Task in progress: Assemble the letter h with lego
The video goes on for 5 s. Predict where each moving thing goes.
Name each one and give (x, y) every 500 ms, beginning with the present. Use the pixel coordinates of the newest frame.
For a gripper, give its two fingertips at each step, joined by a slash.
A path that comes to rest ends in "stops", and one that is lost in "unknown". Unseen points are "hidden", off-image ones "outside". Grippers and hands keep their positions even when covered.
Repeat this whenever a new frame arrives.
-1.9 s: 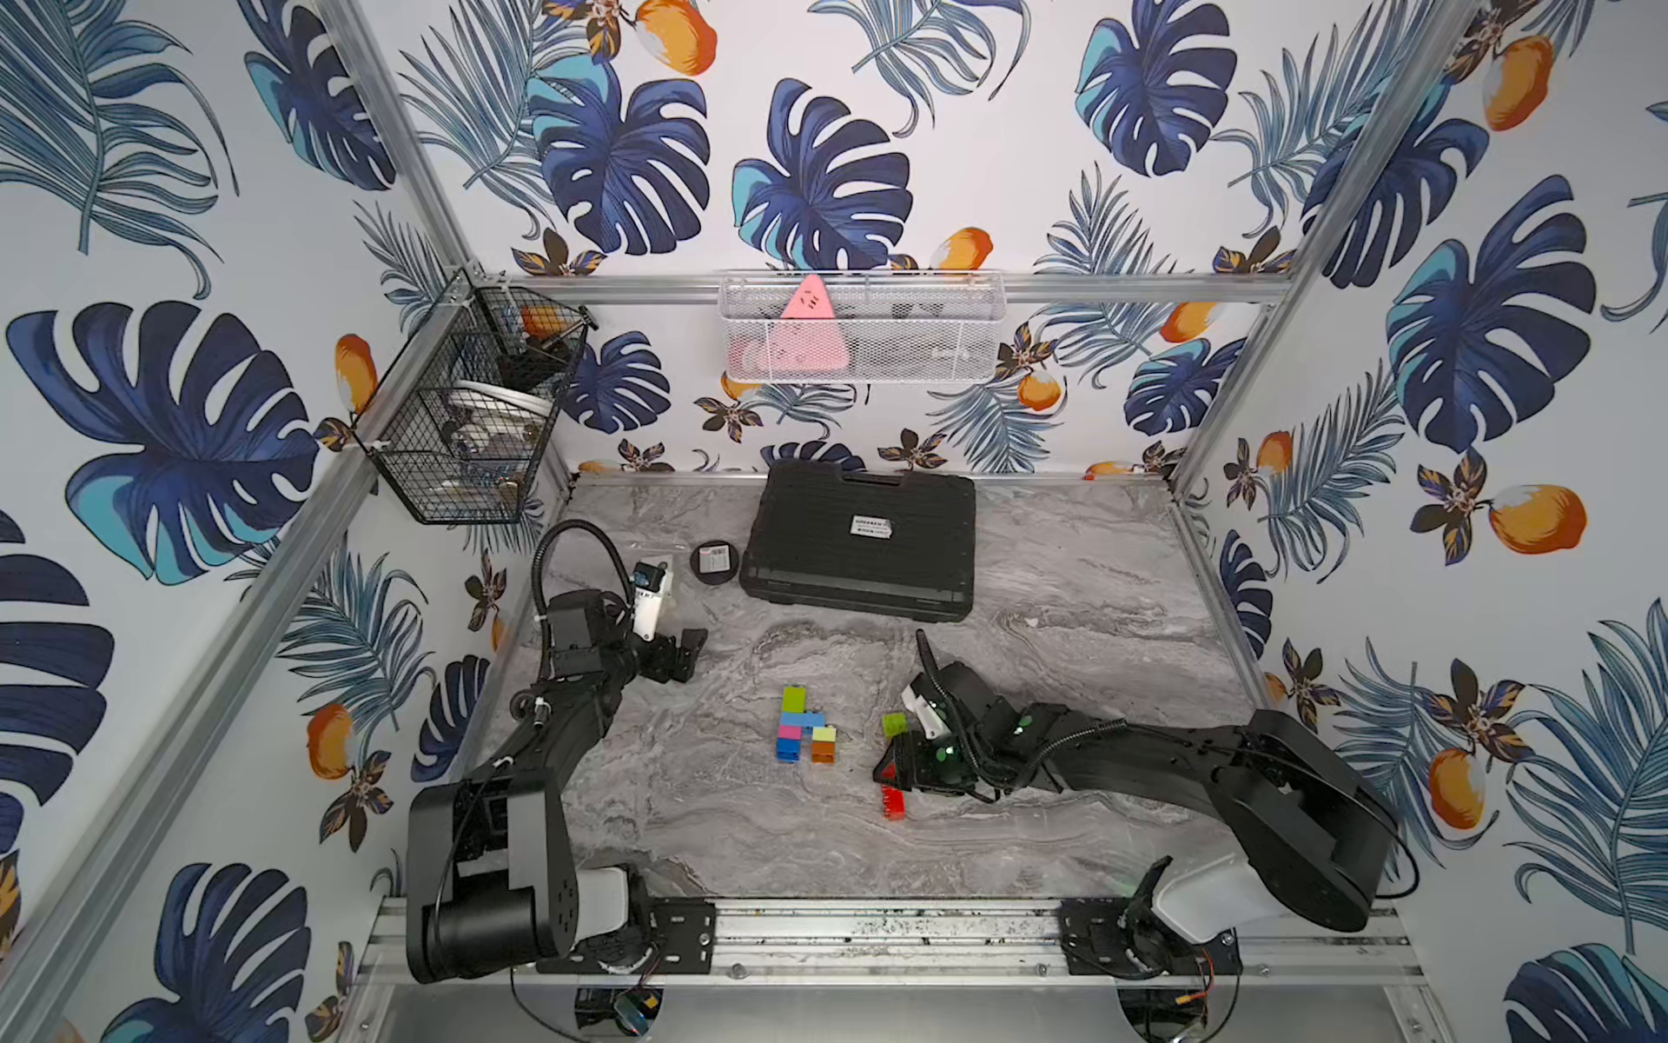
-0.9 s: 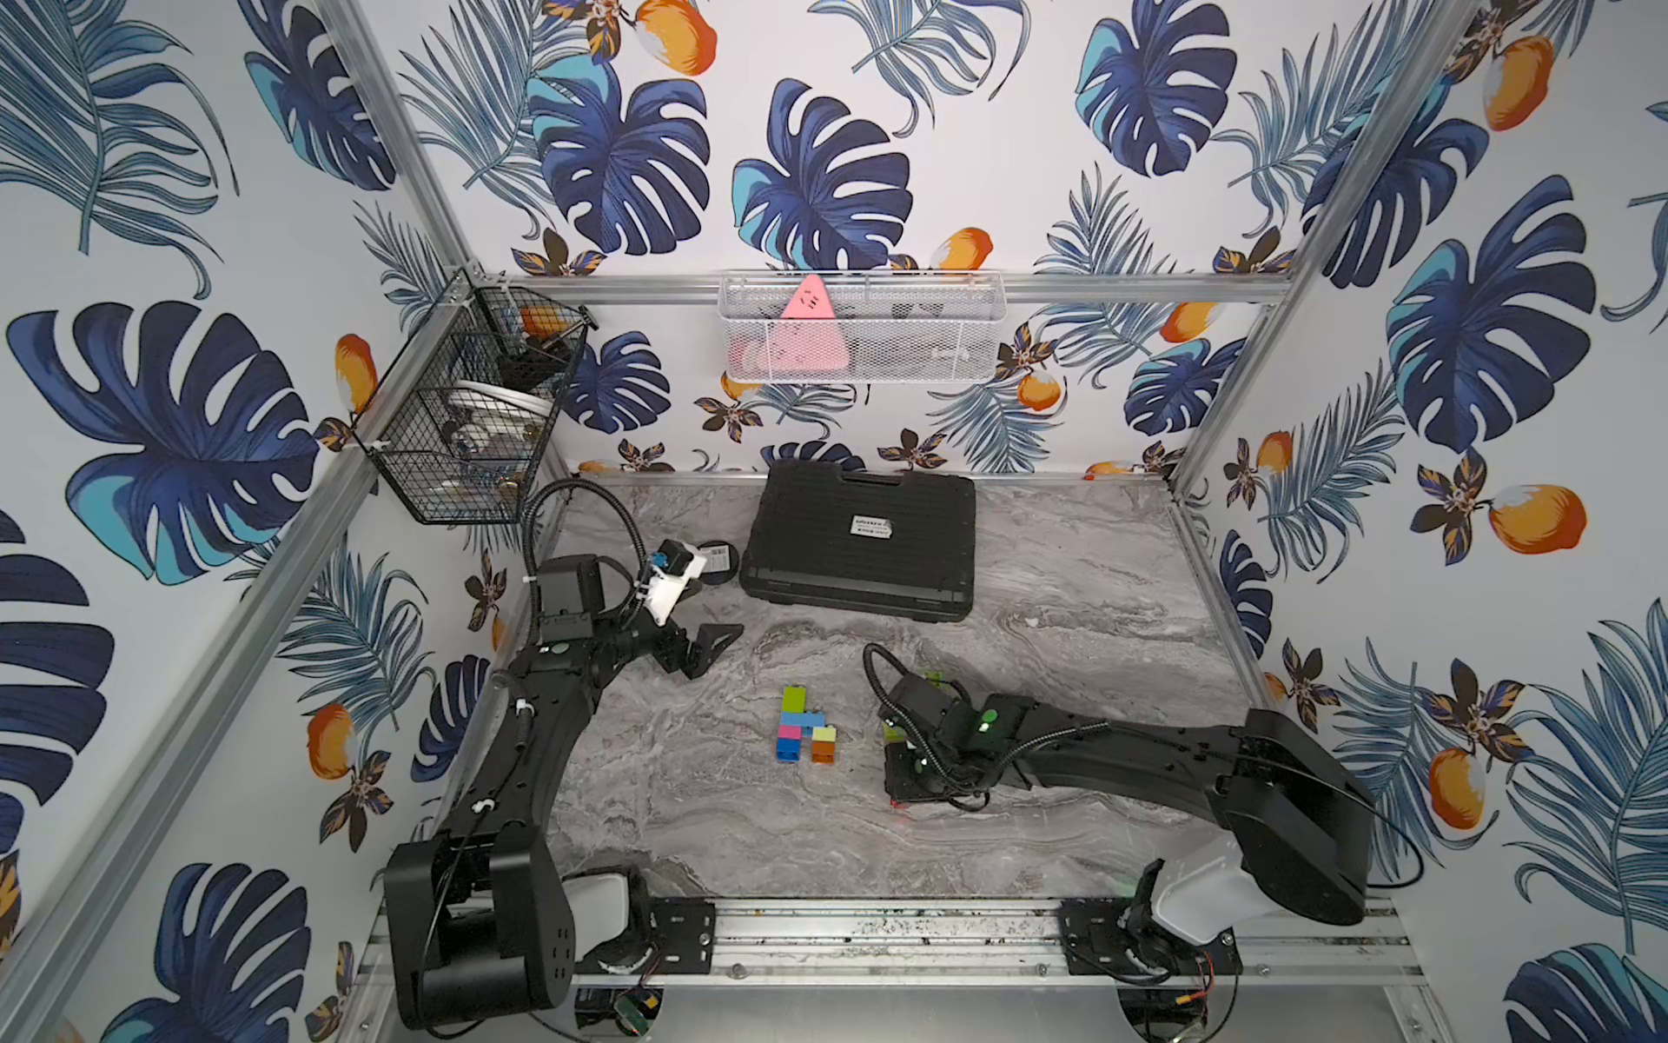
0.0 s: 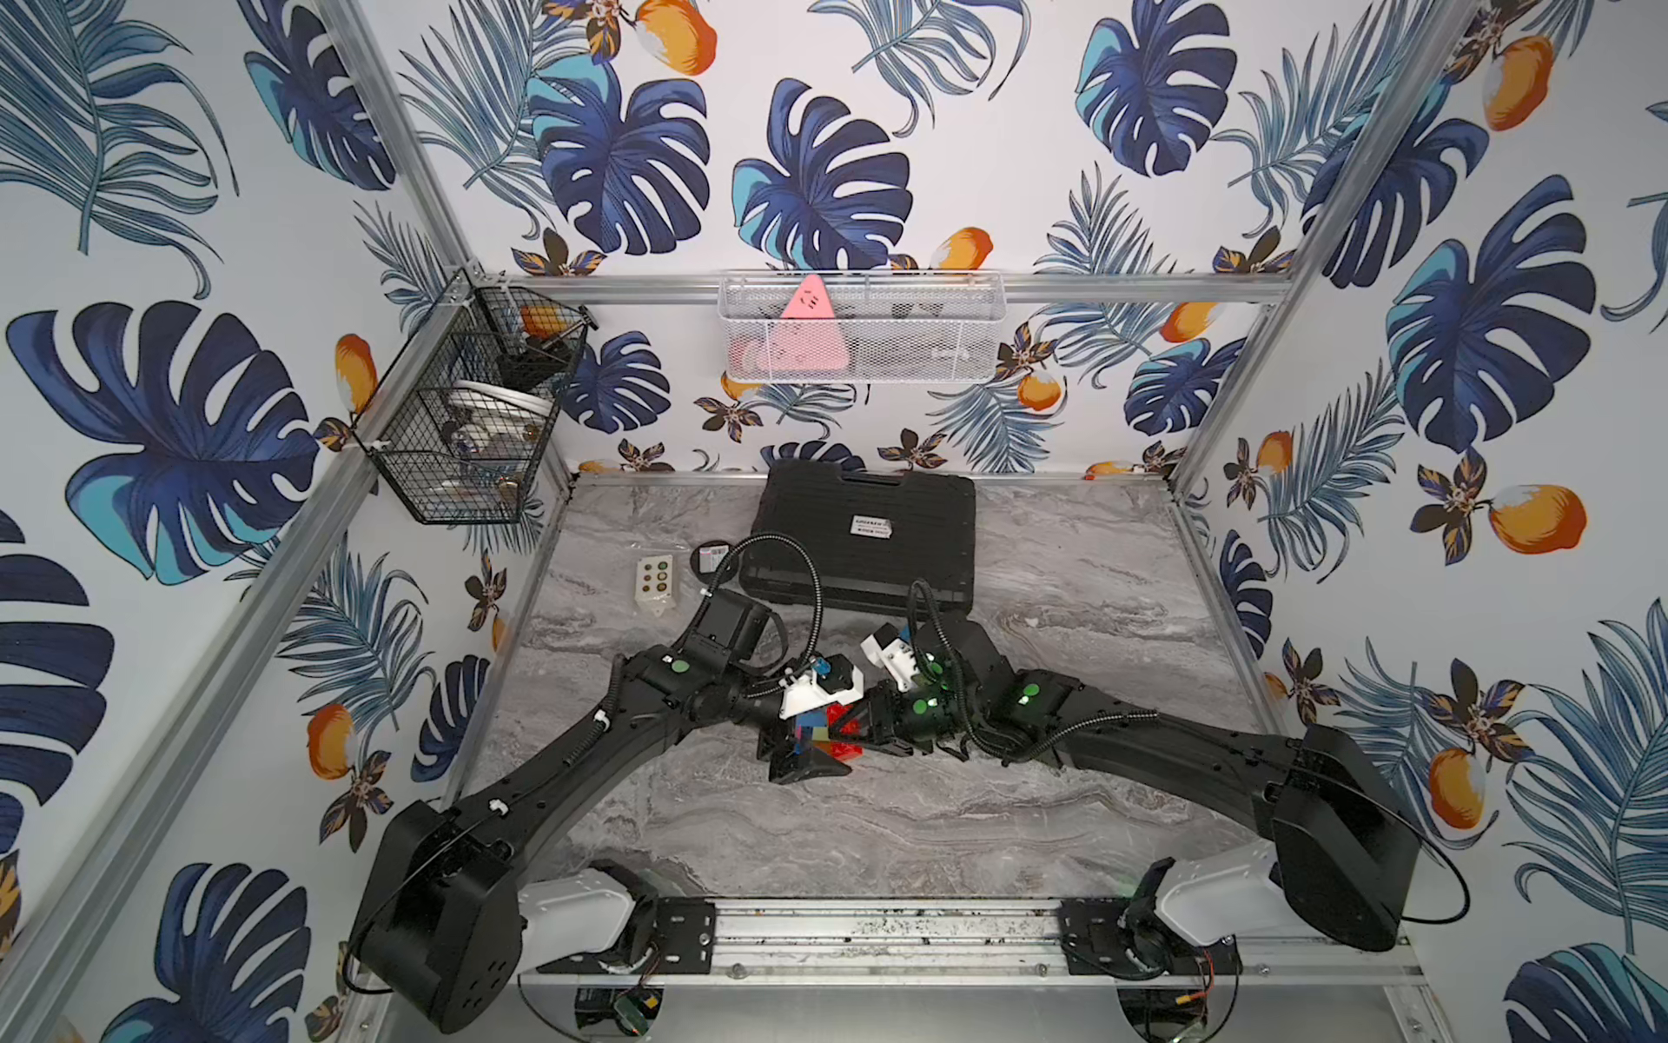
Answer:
long red lego brick: (844, 733) (842, 727) (839, 733) (857, 785) stops
left gripper: (852, 769)/(797, 777) (852, 746)/(797, 756) (847, 754)/(800, 764) (863, 808)/(824, 808) (869, 805)/(831, 810) (833, 737)/(793, 756) (750, 662)/(722, 696) (710, 646)/(692, 685) (701, 639)/(685, 678) stops
right gripper: (842, 720)/(860, 743) (844, 717)/(863, 743) (873, 699)/(904, 730) (985, 698)/(1025, 732) (980, 704)/(1016, 735) (929, 698)/(961, 716) (919, 718)/(954, 729) (890, 748)/(926, 754) (849, 787)/(886, 790) stops

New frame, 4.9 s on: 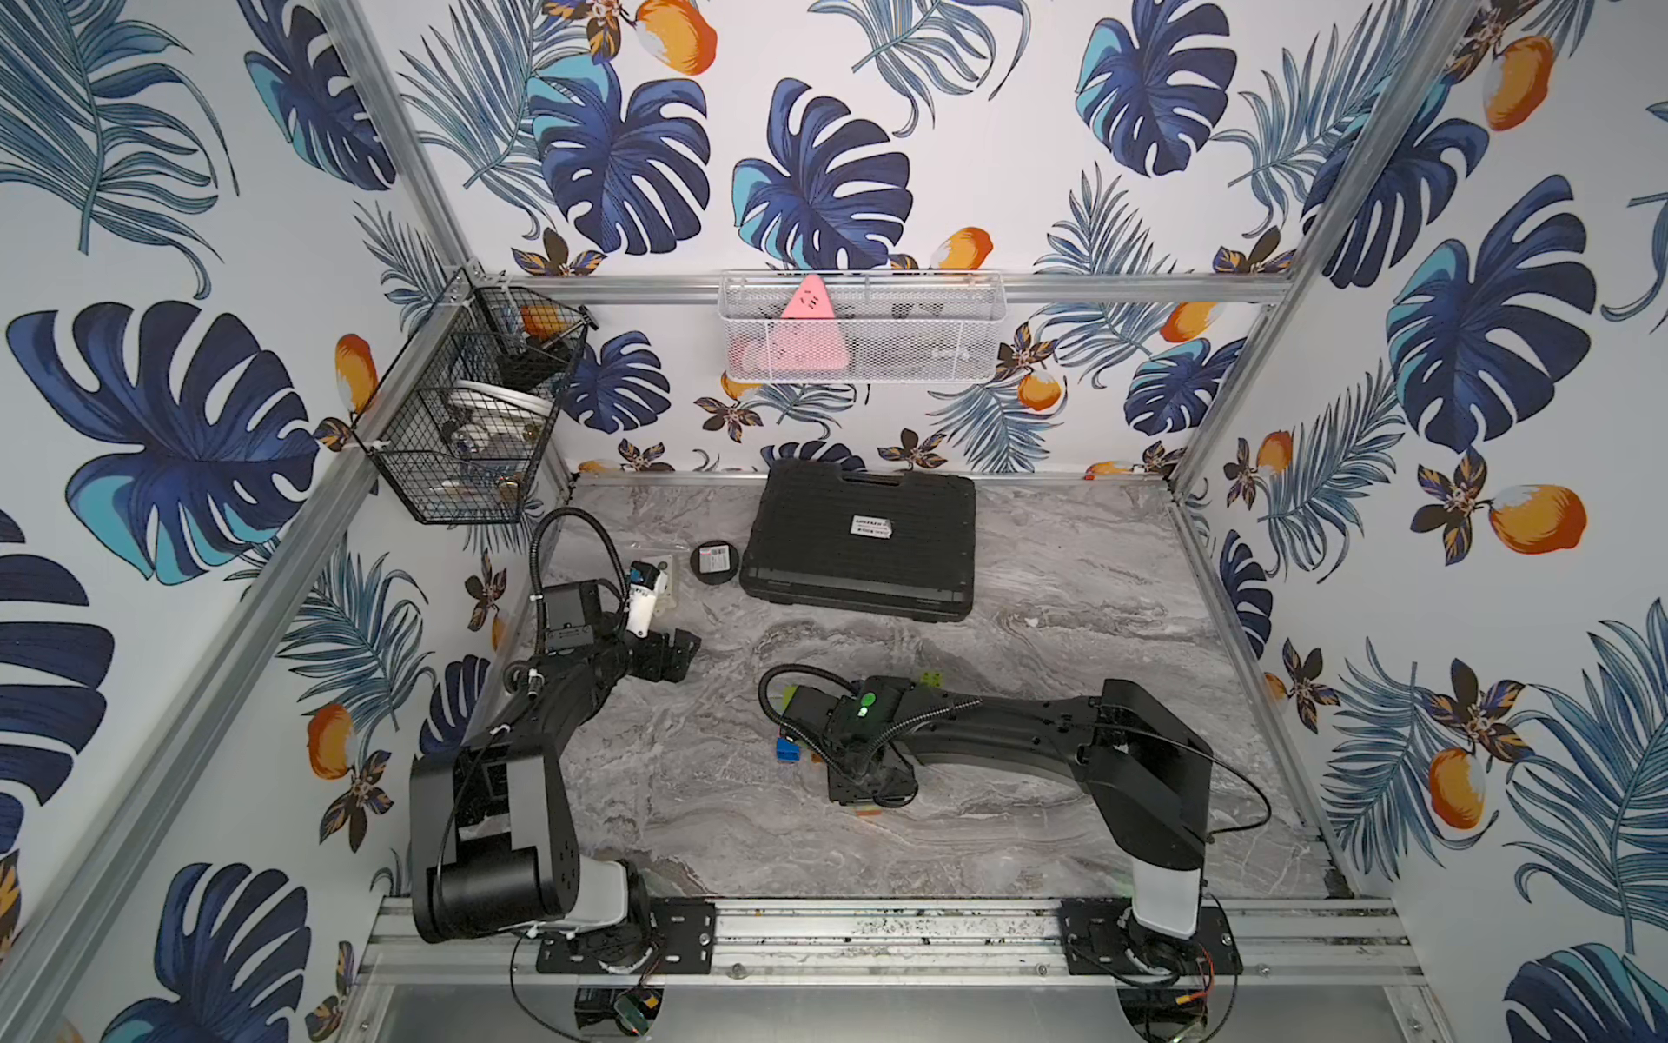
right gripper: (839, 798)/(881, 801) (857, 756)/(898, 757) (873, 707)/(912, 709) (873, 714)/(915, 712) (873, 714)/(915, 712) (874, 721)/(916, 720) (880, 733)/(919, 733) (884, 744)/(921, 746) (879, 751)/(917, 759) (876, 758)/(915, 765) (893, 733)/(931, 734)

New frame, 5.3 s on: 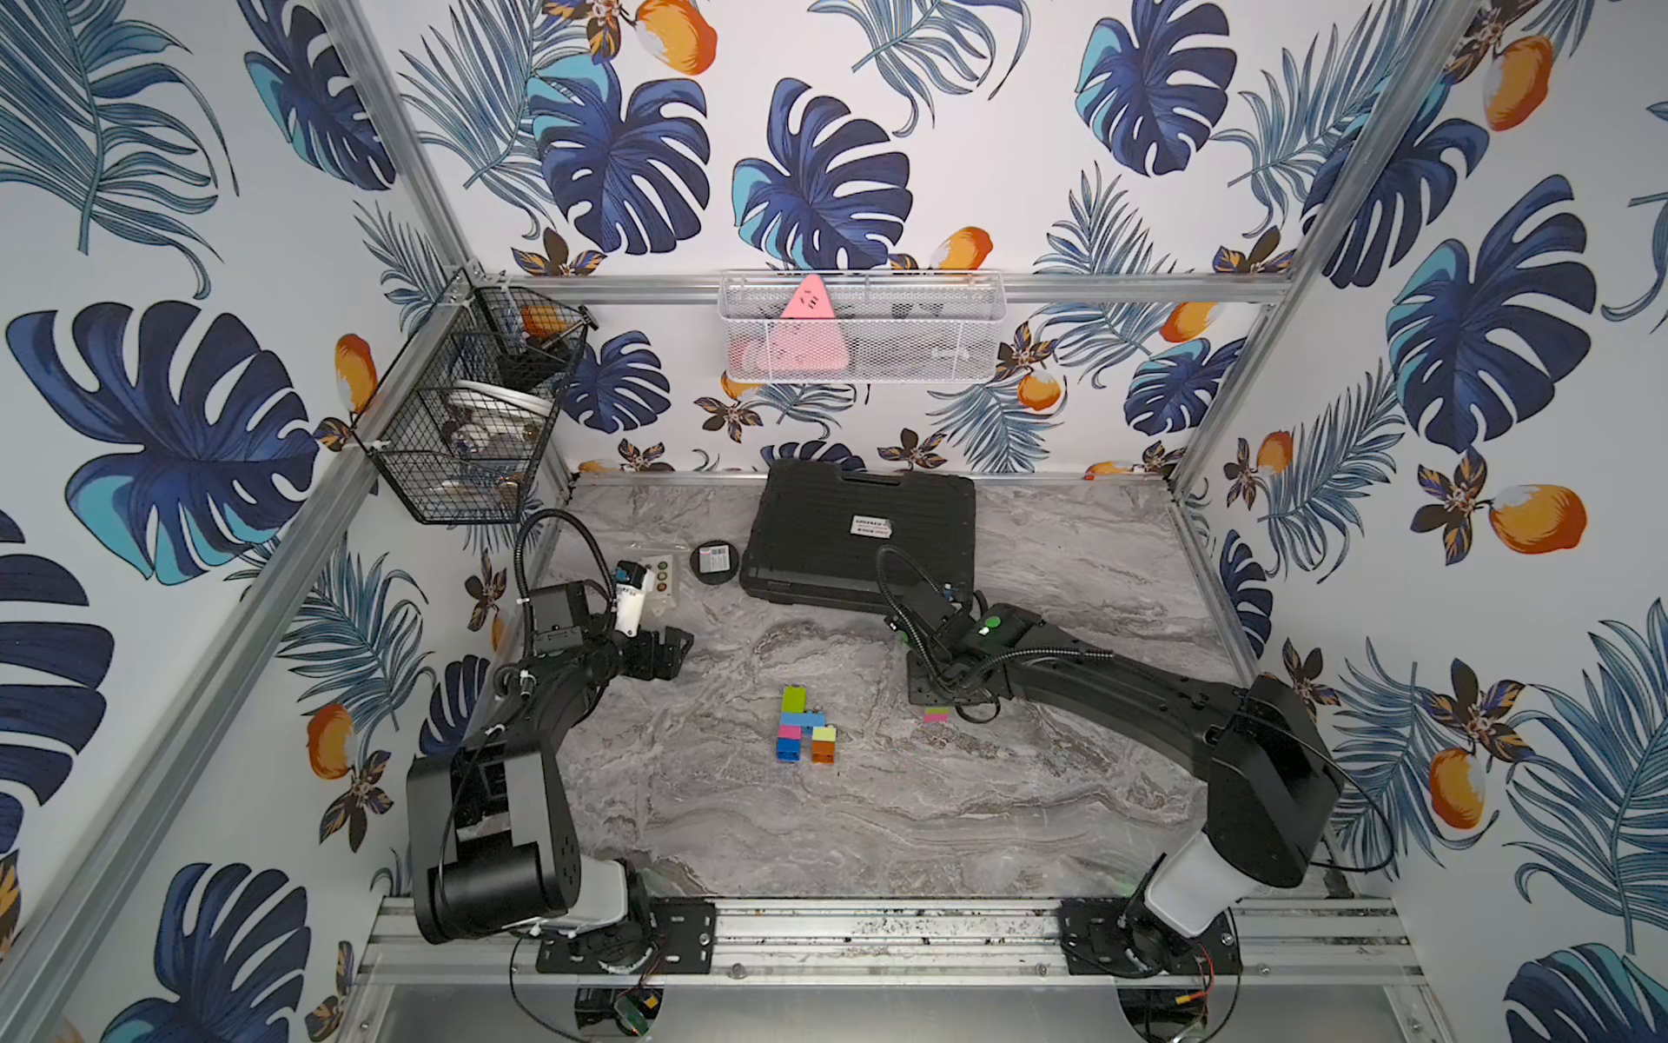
left gripper: (693, 636)/(675, 678) (691, 636)/(672, 678) (691, 636)/(672, 678) (691, 636)/(672, 678) (691, 636)/(672, 678) (690, 636)/(671, 678) (688, 636)/(670, 678) (688, 636)/(670, 678) (688, 635)/(670, 677) (688, 634)/(670, 675) (816, 645)/(781, 679)
right gripper: (915, 701)/(951, 704) (923, 717)/(962, 720) (919, 715)/(957, 717) (915, 712)/(952, 715) (915, 713)/(952, 715) (915, 714)/(953, 717) (915, 714)/(951, 717) (915, 713)/(951, 716) (916, 704)/(952, 705) (924, 680)/(956, 682) (1011, 682)/(1040, 701)

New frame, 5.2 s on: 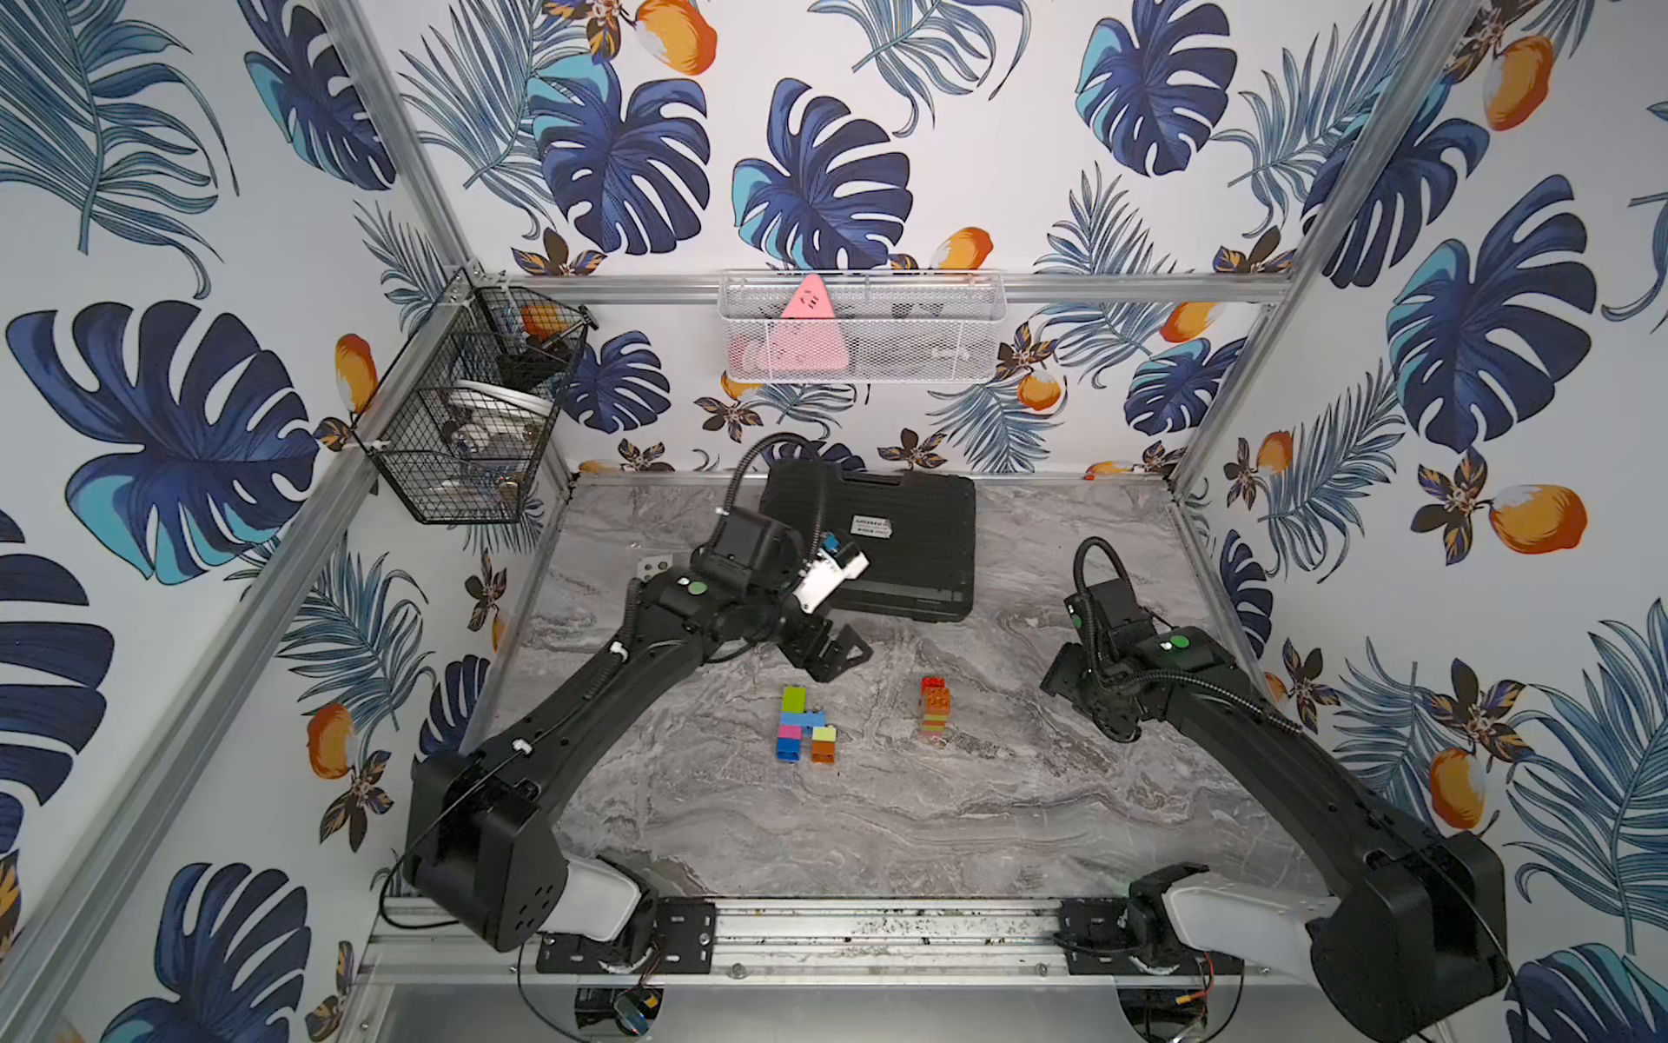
left gripper: (871, 649)/(829, 681) (946, 691)/(923, 722) (933, 688)/(907, 717) (939, 686)/(912, 720) (941, 686)/(912, 720) (940, 687)/(909, 723) (930, 696)/(904, 727) (926, 698)/(897, 730) (923, 699)/(894, 730) stops
right gripper: (1048, 683)/(1076, 709) (988, 712)/(1016, 735) (930, 707)/(954, 730) (972, 692)/(1004, 720) (984, 676)/(1017, 702) (941, 662)/(969, 687) (938, 675)/(962, 696) (943, 671)/(969, 692) (933, 673)/(959, 696) stops

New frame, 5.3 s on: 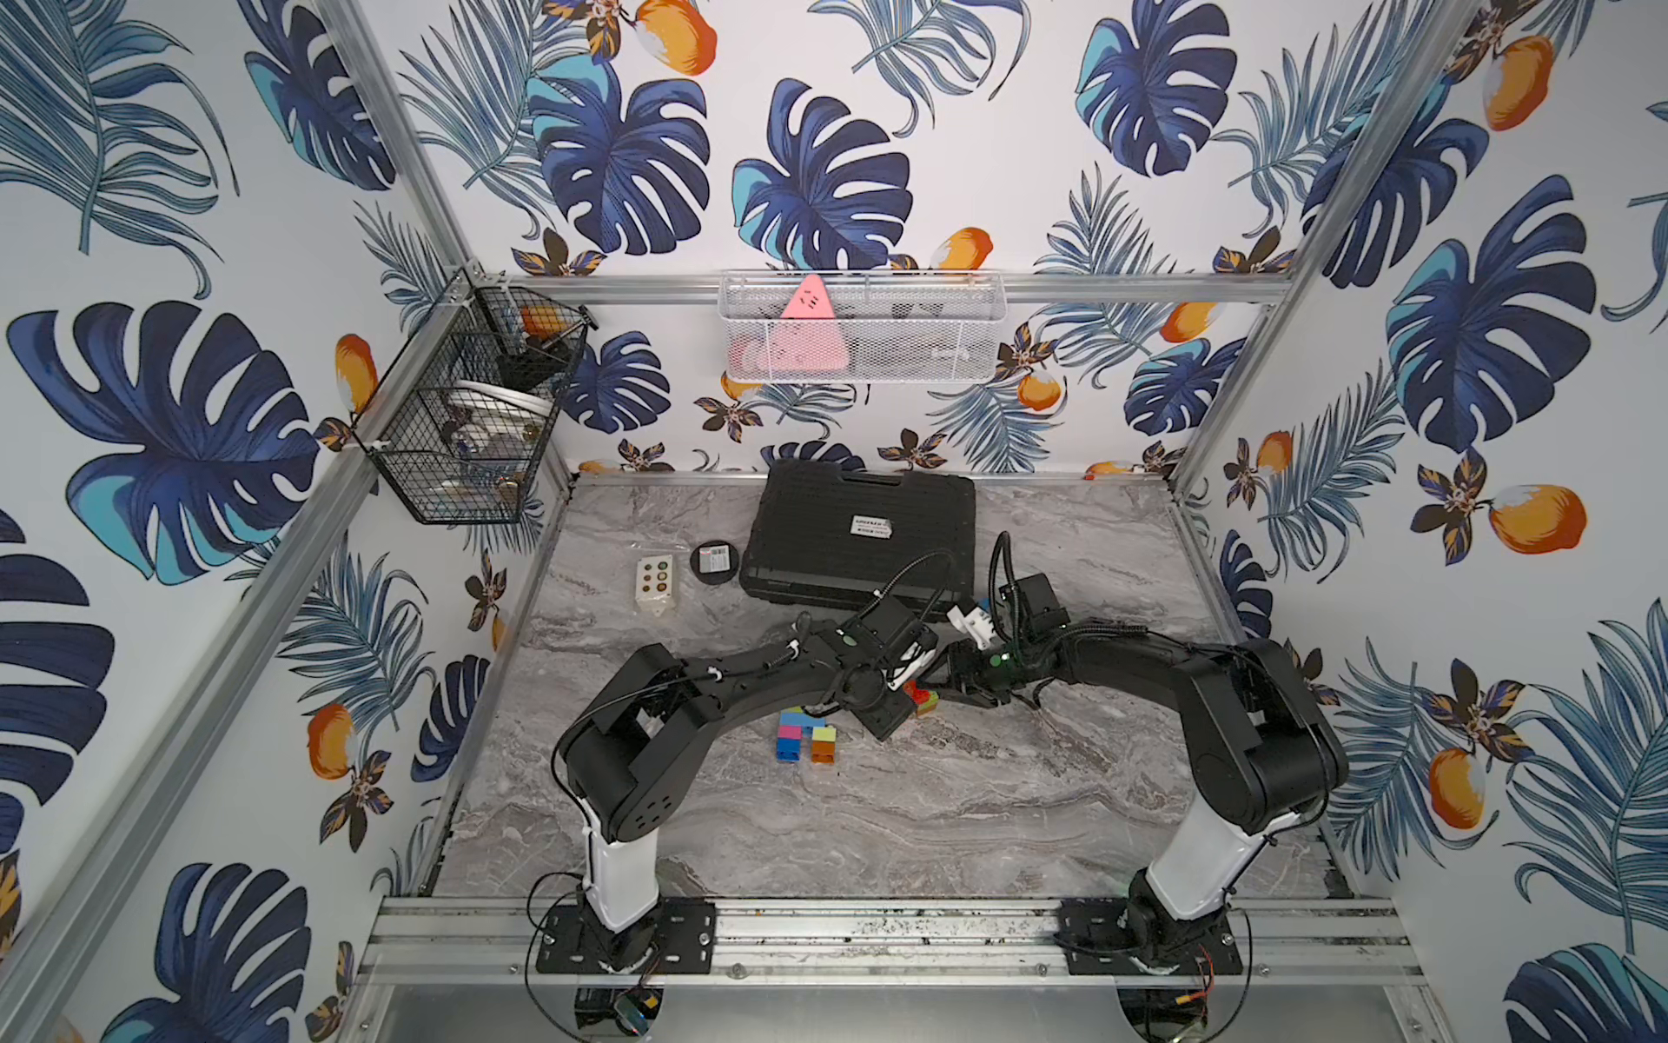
long red lego brick: (917, 694) hidden hidden (915, 693) (915, 692) (915, 691) (918, 726) (923, 749) (920, 735) stops
lime green lego brick: hidden hidden hidden hidden hidden (904, 714) (906, 747) (910, 768) (914, 753) (912, 740) (910, 738)
orange lego brick: hidden hidden hidden hidden hidden (904, 683) (909, 711) (914, 729) (906, 721) stops
lime green lego brick: (925, 701) (925, 701) (927, 700) (928, 699) (928, 700) (928, 701) (934, 738) (941, 761) (942, 739) (939, 723) (938, 722)
pink lego brick: hidden hidden hidden hidden hidden (899, 725) (904, 759) (911, 781) (919, 766) stops
left gripper: (912, 712)/(884, 741) (920, 704)/(889, 733) (912, 705)/(880, 734) (904, 706)/(873, 735) (903, 705)/(871, 734) (902, 704)/(869, 733) (908, 728)/(878, 746) (914, 740)/(887, 751) (911, 724)/(886, 736) (873, 674)/(842, 693) (784, 668)/(762, 707)
right gripper: (923, 678)/(943, 696) (920, 678)/(943, 696) (920, 677)/(943, 695) (921, 675)/(945, 693) (928, 668)/(956, 688) (935, 662)/(968, 683) (966, 657)/(996, 681) (985, 660)/(1011, 685) (985, 666)/(1011, 690) (1025, 654)/(1036, 688) (1050, 660)/(1045, 705)

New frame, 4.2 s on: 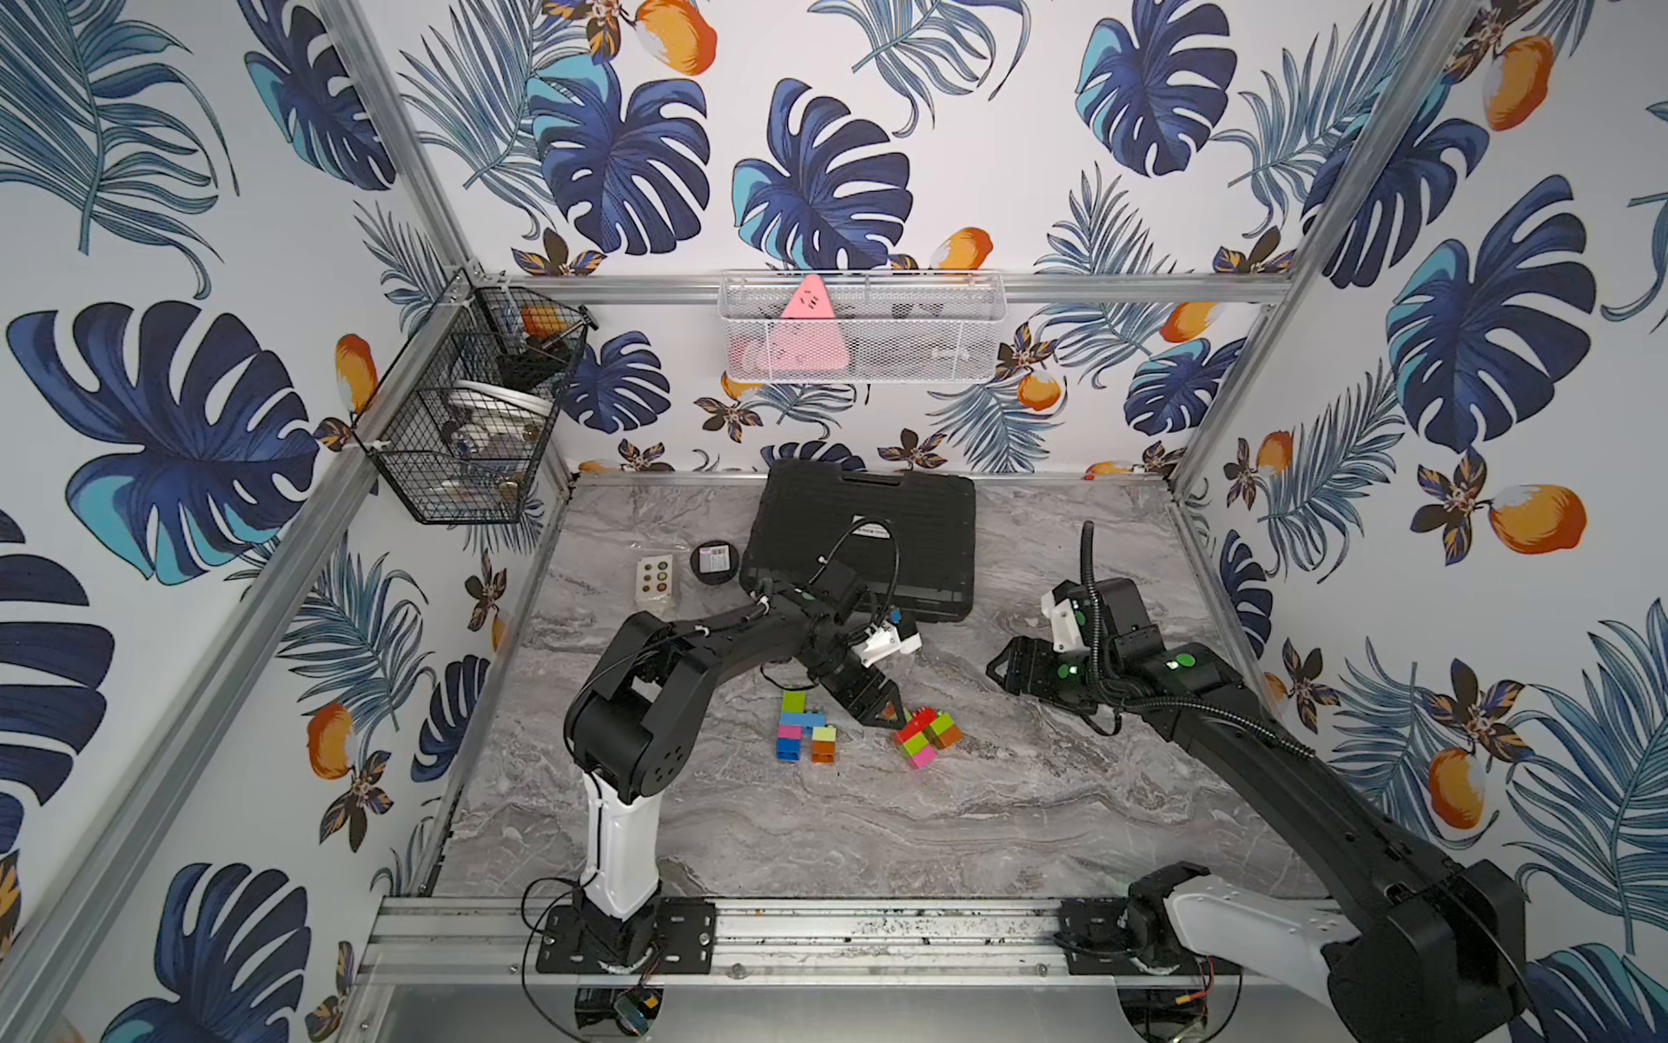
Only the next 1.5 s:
left gripper: (907, 714)/(884, 727) (840, 647)/(805, 672) (742, 680)/(730, 730) (738, 634)/(732, 686)
right gripper: (988, 668)/(1014, 691) (1053, 646)/(1052, 688) (1049, 668)/(1041, 715) (1071, 636)/(1061, 681)

